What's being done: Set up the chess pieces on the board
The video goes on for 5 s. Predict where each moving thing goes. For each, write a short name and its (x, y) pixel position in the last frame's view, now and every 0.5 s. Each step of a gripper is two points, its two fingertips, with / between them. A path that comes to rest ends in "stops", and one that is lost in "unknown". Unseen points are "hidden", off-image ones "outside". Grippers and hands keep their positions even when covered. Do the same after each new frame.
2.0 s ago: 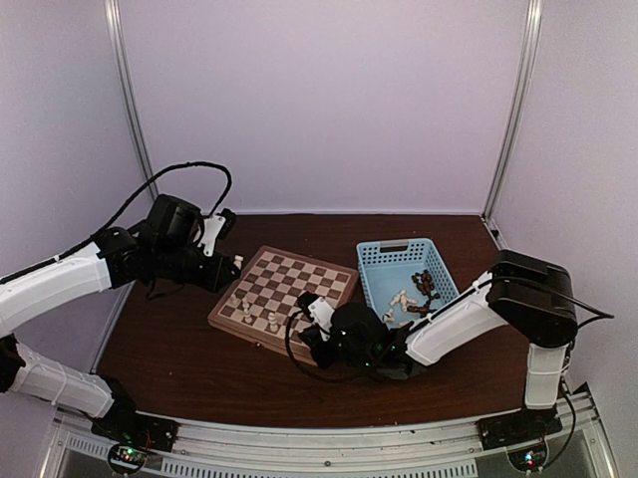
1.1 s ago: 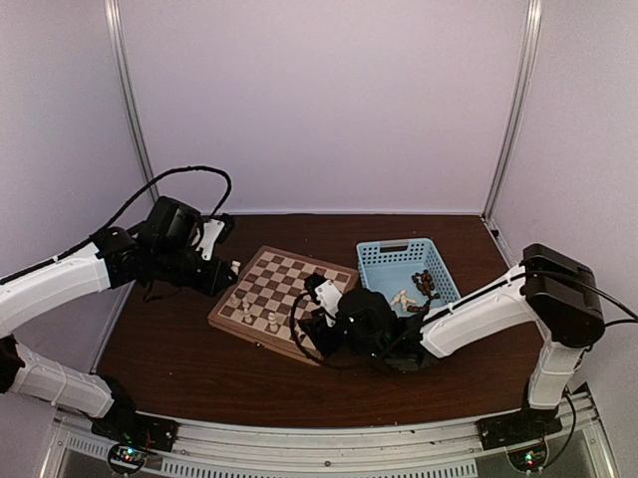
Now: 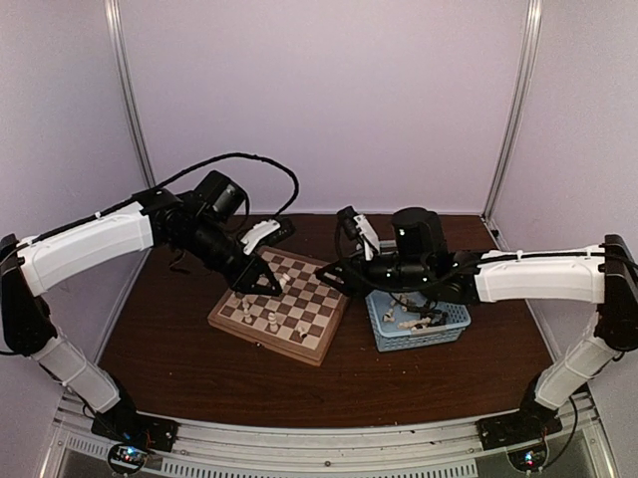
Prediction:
white chess piece: (284, 281) (294, 279) (298, 287) (298, 288) (298, 292) (299, 285) (299, 277) (300, 270) (299, 267) (298, 269) (295, 271)
robot's left gripper: (278, 291)/(279, 293) (288, 289)/(289, 291) (292, 296)/(293, 298) (294, 297)/(295, 298) (295, 300)/(296, 301) (280, 287)/(292, 299) (258, 268)/(273, 283) (271, 266)/(286, 271) (283, 267)/(295, 270) (288, 267)/(297, 269) (291, 267)/(293, 267)
robot's right gripper: (316, 276)/(326, 271) (337, 304)/(346, 273) (327, 302)/(324, 270) (307, 301)/(299, 276) (302, 294)/(299, 282) (307, 286)/(307, 279) (312, 283)/(315, 276) (298, 280)/(302, 276) stops

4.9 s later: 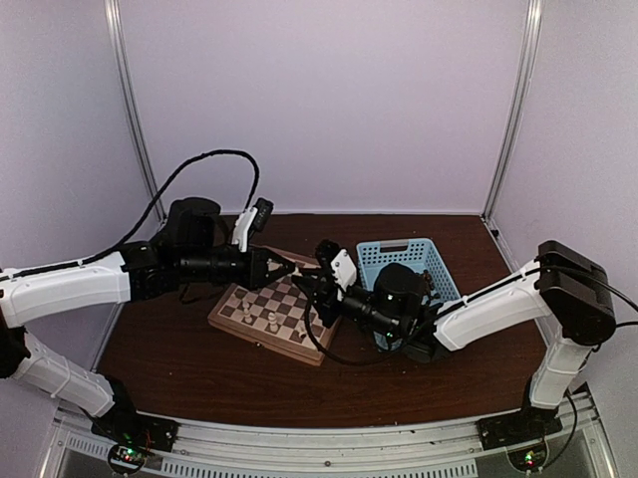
white chess piece: (296, 270) (281, 280) (237, 304) (227, 314) (232, 318) (236, 315) stops
robot's left gripper: (292, 267)/(293, 267) (269, 267)/(272, 268) (225, 294)/(227, 295) (222, 307)/(224, 307) (227, 312)/(230, 313) (233, 310)/(235, 311) (233, 307)/(237, 309) (226, 301)/(238, 305) (217, 277)/(231, 281) (210, 277)/(225, 281) (210, 281)/(225, 286)
robot's right gripper: (293, 279)/(297, 274) (303, 287)/(315, 273) (337, 232)/(367, 219) (359, 267)/(390, 253) (367, 259)/(400, 245) (367, 259)/(400, 245) (367, 261)/(400, 246) (366, 261)/(399, 246) (332, 270)/(350, 257) (300, 324)/(315, 313) (301, 330)/(314, 322)

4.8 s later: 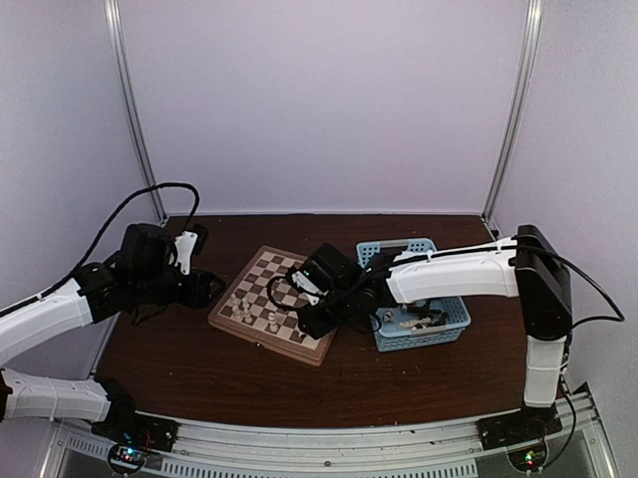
white pawn: (302, 332) hidden hidden hidden (303, 304) hidden hidden hidden hidden hidden hidden
robot's left gripper: (210, 281)/(225, 285) (212, 284)/(227, 288) (212, 285)/(227, 289) (219, 286)/(233, 291) (259, 284)/(269, 279) (274, 288)/(280, 279) (285, 292)/(291, 284) (292, 296)/(296, 291) (292, 295)/(295, 291) (292, 295)/(295, 292) (290, 298)/(292, 296)
robot's right gripper: (301, 329)/(314, 320) (300, 339)/(314, 329) (303, 334)/(311, 329) (305, 332)/(309, 328) (303, 307)/(308, 303) (295, 302)/(298, 297) (290, 300)/(293, 295) (290, 302)/(293, 297) (291, 300)/(294, 295) (293, 299)/(296, 294) (290, 309)/(302, 289)

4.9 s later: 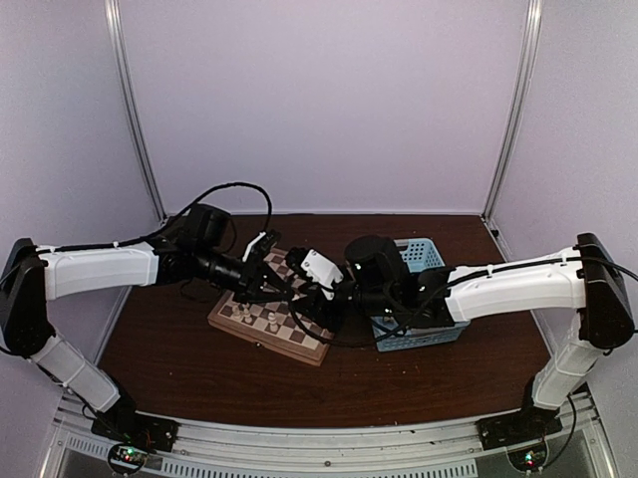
white pawn: hidden hidden (268, 295) (264, 299) (259, 304) (255, 309) stops
robot's left gripper: (291, 297)/(293, 295) (271, 284)/(274, 285) (264, 294)/(267, 295) (259, 295)/(262, 296) (258, 302)/(261, 303) (255, 306)/(258, 308) (252, 307)/(257, 309) (252, 301)/(260, 305) (255, 286)/(263, 290) (248, 246)/(267, 257) (229, 247)/(260, 264)
robot's right gripper: (291, 306)/(300, 290) (309, 298)/(328, 276) (334, 281)/(356, 263) (334, 294)/(354, 275) (334, 293)/(354, 275) (334, 293)/(353, 275) (335, 294)/(354, 276) (335, 297)/(354, 279) (336, 296)/(355, 278) (369, 255)/(394, 246) (391, 251)/(431, 243)

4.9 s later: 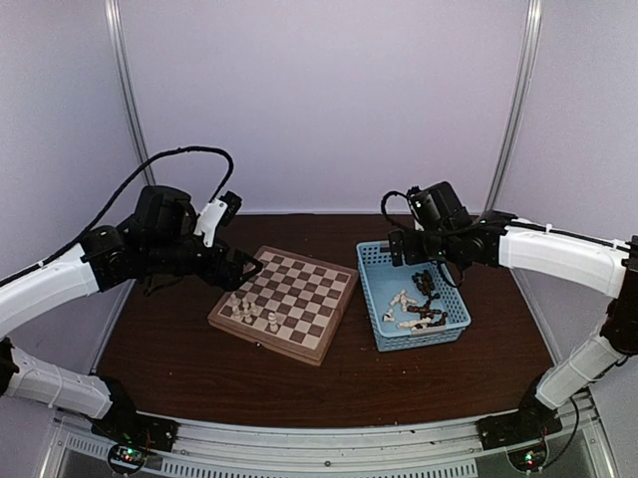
slender white chess piece: (396, 299) (396, 299) (396, 299) (396, 299) (396, 299) (398, 290) (398, 278) (391, 273) (389, 268) stops
stout white chess piece: (406, 302) (406, 302) (406, 302) (406, 302) (406, 302) (404, 292) (404, 280) stops
robot's left gripper: (230, 248)/(261, 266) (228, 244)/(261, 259) (222, 239)/(255, 255) (216, 249)/(248, 266) (206, 259)/(239, 276) (194, 263)/(227, 280) (201, 257)/(234, 274) (252, 263)/(277, 278) (262, 263)/(284, 280) (249, 266)/(273, 283) (234, 259)/(260, 274)
robot's right gripper: (391, 247)/(431, 240) (412, 264)/(424, 263) (401, 281)/(416, 281) (399, 282)/(413, 286) (401, 289)/(410, 293) (401, 289)/(405, 291) (408, 254)/(414, 256) (400, 242)/(406, 243) (390, 246)/(403, 245) (394, 271)/(406, 265) (401, 271)/(412, 264)

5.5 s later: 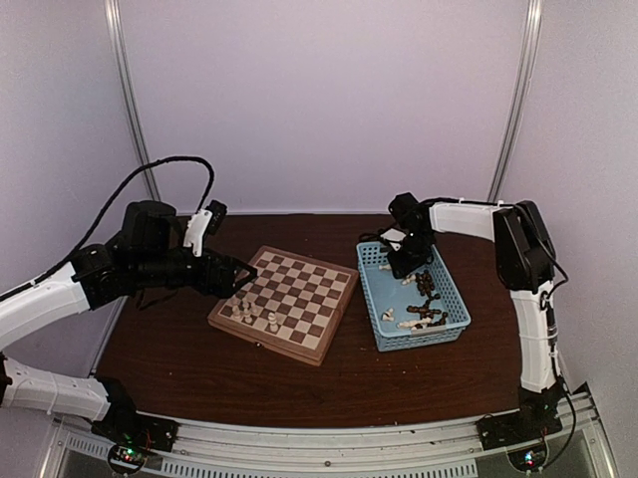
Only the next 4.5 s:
stout white chess piece: (407, 277) (406, 274) (396, 257) (374, 248) (340, 257) (326, 264) (320, 266) (318, 270) stops
robot's left gripper: (226, 260)/(256, 272) (227, 249)/(259, 260) (245, 255)/(274, 264) (281, 246)/(301, 261) (303, 245)/(312, 274) (310, 252)/(311, 284) (313, 258)/(312, 287) (316, 264)/(314, 284) stops
robot's right gripper: (397, 276)/(405, 271) (397, 271)/(400, 269) (392, 247)/(395, 247) (371, 227)/(374, 227) (332, 243)/(333, 243) (318, 252)/(319, 251) (311, 256)/(311, 255) stops

